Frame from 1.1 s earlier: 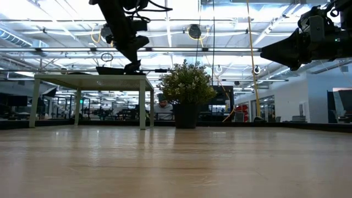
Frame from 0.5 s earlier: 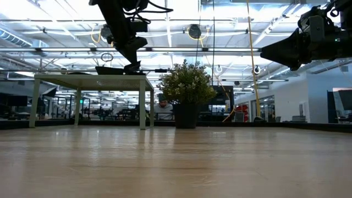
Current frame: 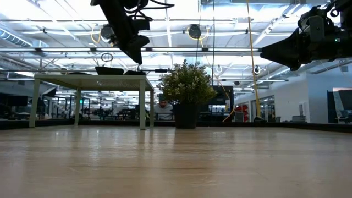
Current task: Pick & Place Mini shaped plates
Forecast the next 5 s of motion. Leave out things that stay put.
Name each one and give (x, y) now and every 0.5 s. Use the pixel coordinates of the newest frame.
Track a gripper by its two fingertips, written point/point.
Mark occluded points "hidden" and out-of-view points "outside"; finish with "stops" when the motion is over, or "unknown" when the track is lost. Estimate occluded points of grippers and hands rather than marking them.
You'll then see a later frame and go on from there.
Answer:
robot's left gripper: (139, 62)/(142, 63) (150, 19)/(154, 17) outside outside outside outside (81, 9)/(77, 1) (87, 29)/(86, 24) (87, 33)/(87, 27) stops

